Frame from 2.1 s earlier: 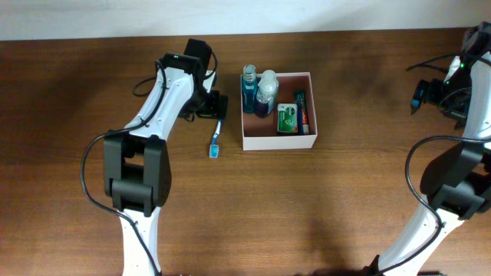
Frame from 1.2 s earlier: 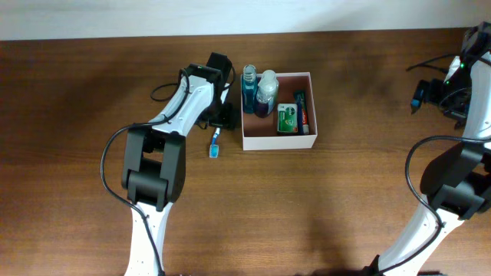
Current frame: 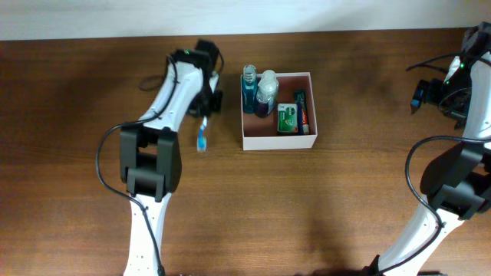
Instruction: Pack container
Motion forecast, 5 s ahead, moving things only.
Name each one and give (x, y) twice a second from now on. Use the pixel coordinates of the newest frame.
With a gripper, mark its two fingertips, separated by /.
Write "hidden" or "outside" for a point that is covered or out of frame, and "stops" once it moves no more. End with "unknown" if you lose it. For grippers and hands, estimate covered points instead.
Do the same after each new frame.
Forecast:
blue and white toothbrush: (204, 124) (225, 64) (279, 67) (300, 85) (298, 96) (295, 105) (291, 110) stops
robot's left gripper: (207, 114)/(207, 114) (209, 31)/(210, 31) (302, 54)/(303, 54) (302, 72)/(303, 72) (301, 81)/(302, 81) (296, 91)/(300, 91) (291, 91)/(305, 91) (286, 55)/(319, 62) (170, 58)/(228, 67) (143, 106)/(202, 117) (149, 111)/(205, 124)

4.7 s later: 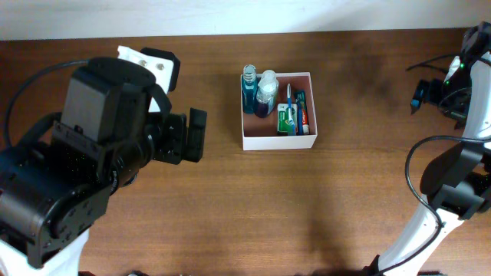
robot's left gripper: (144, 106)/(202, 118) (159, 118)/(210, 134) (150, 126)/(195, 135) (143, 158)/(186, 171) (129, 169)/(175, 178) (133, 162)/(178, 171) (142, 173)/(182, 178) (138, 174)/(178, 177) stops

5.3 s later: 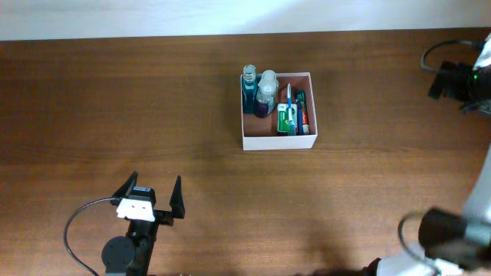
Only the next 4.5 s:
robot's right gripper: (433, 92)/(480, 108) (416, 105)/(470, 118) (380, 151)/(424, 159) (355, 163)/(394, 163) (355, 163)/(395, 162) (349, 167)/(386, 168) stops

